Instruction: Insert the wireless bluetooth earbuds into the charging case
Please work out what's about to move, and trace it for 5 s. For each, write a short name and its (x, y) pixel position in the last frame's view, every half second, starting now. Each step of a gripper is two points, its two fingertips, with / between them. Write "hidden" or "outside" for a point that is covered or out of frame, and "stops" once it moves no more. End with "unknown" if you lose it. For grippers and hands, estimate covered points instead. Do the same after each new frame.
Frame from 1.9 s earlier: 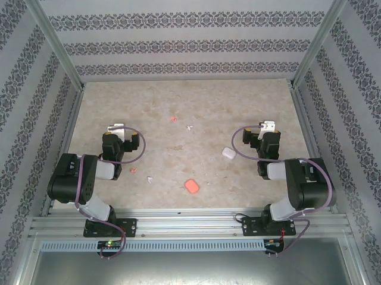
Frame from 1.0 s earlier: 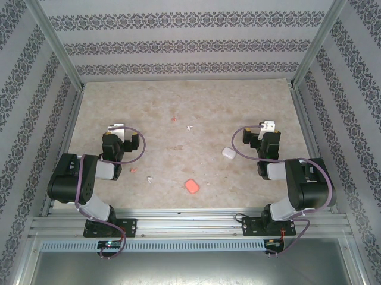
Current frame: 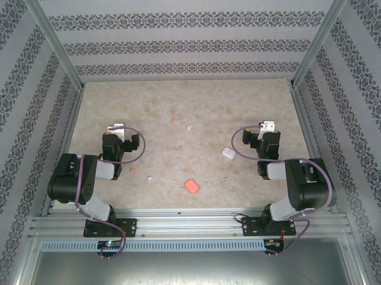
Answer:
orange charging case: (192, 186) (192, 186) (192, 186) (192, 186) (194, 185) (196, 184) (198, 181) (200, 177) (202, 174) (203, 172) (203, 170)
robot's left gripper: (113, 133)/(133, 133) (103, 126)/(125, 123) (112, 141)/(132, 137) (118, 147)/(137, 142) (121, 145)/(140, 141) (129, 141)/(147, 138) (153, 142)/(171, 146) (163, 155)/(179, 160) stops
robot's right gripper: (249, 129)/(269, 131) (233, 121)/(255, 119) (200, 169)/(219, 161) (184, 184)/(201, 175) (185, 191)/(199, 182) (193, 179)/(204, 178) (199, 153)/(211, 156) (194, 168)/(210, 166) (196, 179)/(211, 168) (200, 178)/(211, 171) (200, 173)/(210, 170)

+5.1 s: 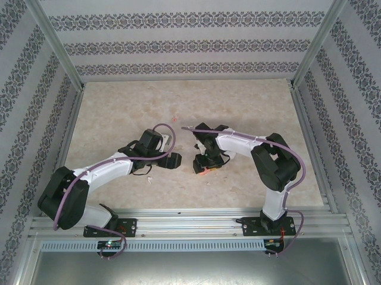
orange charging case: (203, 170) (201, 166) (201, 166) (202, 166) (203, 154) (204, 139) (201, 136) (199, 132) (200, 120) (200, 118) (196, 119)
robot's left gripper: (162, 156)/(179, 160) (164, 154)/(180, 158) (164, 154)/(180, 158) (164, 156)/(180, 159) (182, 151)/(195, 159) (197, 138)/(206, 145) (203, 138)/(206, 140) (201, 134)/(203, 135) (199, 119)/(200, 120) stops
robot's right gripper: (199, 172)/(210, 170) (195, 167)/(212, 166) (191, 166)/(208, 165) (196, 166)/(207, 165) (200, 142)/(211, 144) (199, 135)/(209, 138) (199, 136)/(209, 140) (203, 125)/(216, 130) (215, 118)/(221, 119) (206, 117)/(210, 116) (202, 117)/(204, 117)

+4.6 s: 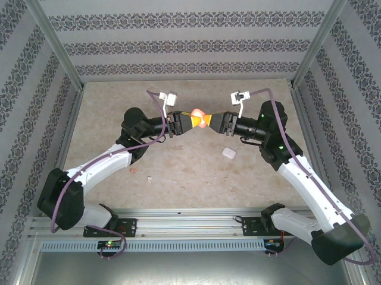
orange charging case: (199, 118) (195, 119) (190, 120) (185, 122) (182, 124) (178, 126) (178, 130) (177, 133) (166, 132) (138, 135) (111, 141)
robot's left gripper: (200, 118)/(200, 119) (199, 117)/(199, 118) (174, 113)/(175, 118) (172, 126)/(173, 133) (175, 126)/(176, 131) (175, 126)/(176, 129) (176, 129)/(176, 131) (173, 136)/(174, 138) (161, 135)/(163, 137) (134, 139)/(137, 141) (109, 146)/(113, 147)
robot's right gripper: (204, 118)/(208, 117) (202, 117)/(203, 117) (201, 118)/(202, 117) (187, 123)/(188, 121) (182, 127)/(183, 125) (182, 126)/(183, 124) (180, 128)/(182, 124) (180, 125)/(184, 122) (184, 121)/(191, 122) (145, 146)/(152, 145) (130, 161)/(135, 157)

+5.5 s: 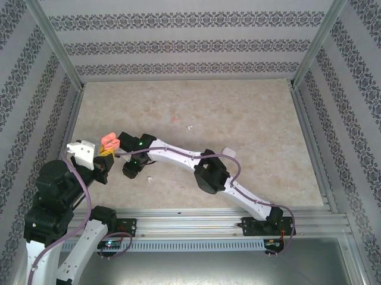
orange charging case: (110, 142) (111, 143) (119, 144) (135, 143) (151, 141) (158, 147) (159, 149) (159, 149) (159, 149) (160, 150) (164, 145)
robot's left gripper: (108, 147)/(112, 149) (109, 148)/(113, 149) (114, 150)/(118, 151) (134, 147)/(137, 148) (148, 143)/(150, 145) (156, 150)/(157, 153) (156, 152)/(157, 155) (156, 152)/(157, 155) (156, 152)/(157, 154) (156, 153)/(157, 155) (160, 149)/(161, 151)
robot's right gripper: (130, 174)/(137, 166) (131, 175)/(135, 169) (141, 166)/(143, 163) (185, 156)/(189, 155) (187, 161)/(197, 162) (187, 153)/(197, 155) (189, 160)/(199, 159) (188, 161)/(197, 159) (191, 162)/(198, 161) (192, 162)/(197, 161) (192, 149)/(196, 150)

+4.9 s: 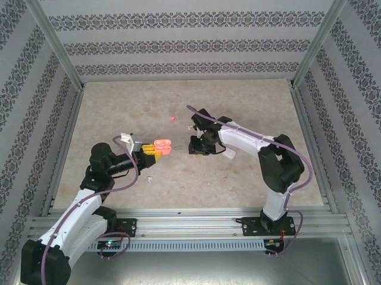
orange charging case: (163, 147) (171, 140) (178, 132) (181, 128) (183, 126) stops
robot's left gripper: (159, 149)/(160, 152) (167, 142)/(169, 145) (175, 135)/(177, 137) (179, 130)/(182, 133) stops
robot's right gripper: (192, 153)/(196, 154) (191, 131)/(196, 132) (182, 124)/(187, 125) (180, 123)/(184, 125) (180, 124)/(183, 125) (180, 125)/(184, 126) (180, 126)/(184, 128) (180, 126)/(186, 129) (180, 127)/(188, 129) (177, 128)/(186, 129) (177, 131)/(184, 132)

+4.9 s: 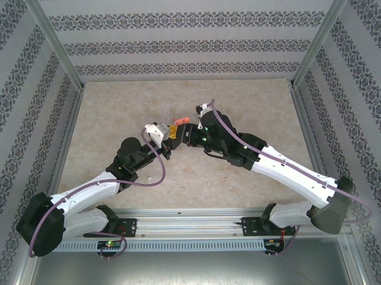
orange charging case: (182, 125) (182, 126) (175, 132) (168, 139) (161, 145) (162, 147) (162, 149) stops
robot's left gripper: (180, 129)/(182, 131) (180, 129)/(182, 132) (177, 130)/(179, 133) (164, 138)/(166, 140) (158, 149)/(160, 151) (157, 150)/(160, 152) (158, 153)/(161, 155) stops
robot's right gripper: (177, 131)/(184, 132) (179, 129)/(184, 130) (176, 127)/(183, 128) (190, 112)/(198, 113) (169, 116)/(177, 115) (167, 118)/(176, 117) (169, 118)/(178, 117) (170, 119)/(176, 118) (173, 124)/(177, 123) (172, 123)/(176, 122) (172, 110)/(180, 109)

